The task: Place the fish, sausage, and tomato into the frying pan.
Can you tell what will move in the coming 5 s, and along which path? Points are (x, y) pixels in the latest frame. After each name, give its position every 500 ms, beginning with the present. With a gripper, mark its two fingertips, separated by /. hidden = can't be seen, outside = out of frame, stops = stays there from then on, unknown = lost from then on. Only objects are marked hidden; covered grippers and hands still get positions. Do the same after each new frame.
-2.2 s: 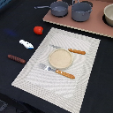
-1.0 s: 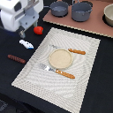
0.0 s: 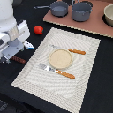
brown sausage: (16, 59) (16, 59) (16, 60) (18, 57) (29, 44) (39, 23) (48, 3) hidden hidden (58, 2) (59, 5)
gripper: (8, 59)/(21, 48) (9, 62)/(21, 52) (12, 62)/(20, 54) (16, 59)/(19, 57) (28, 44)/(30, 42) (38, 20)/(40, 18) (48, 2)/(49, 0) outside outside (59, 2)/(59, 0) (59, 0)/outside

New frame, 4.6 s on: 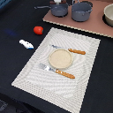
brown sausage: (58, 2) (59, 6) (60, 9) stops
white and blue fish: (26, 44) (26, 44) (26, 44) (26, 44) (26, 44) (26, 44) (26, 44) (26, 44) (26, 44) (25, 42) (23, 37)
gripper: (59, 2)/(59, 1) outside outside outside (38, 18)/(43, 8) (30, 32)/(40, 23) (26, 42)/(36, 34) (21, 46)/(31, 39) (19, 46)/(29, 39) (24, 43)/(30, 38) (23, 43)/(26, 41)

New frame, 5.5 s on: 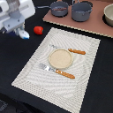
white and blue fish: (22, 33) (33, 11) hidden hidden hidden (63, 3) (60, 7) (60, 8) stops
gripper: (18, 31)/(21, 29) (30, 7)/(33, 5) outside outside outside (59, 3)/(61, 2) outside outside (46, 6)/outside (41, 18)/(49, 10) (40, 25)/(48, 17)

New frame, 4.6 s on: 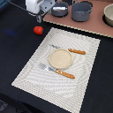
red tomato: (38, 30) (38, 30) (39, 30) (40, 29) (42, 27) (44, 13) hidden hidden (60, 3) (58, 6) (55, 6)
gripper: (40, 19)/(49, 11) (39, 26)/(47, 19) (37, 31)/(44, 24) (35, 34)/(43, 27) (39, 30)/(43, 26) (40, 17)/(45, 13) outside outside (60, 4)/outside (60, 6)/(63, 0) outside

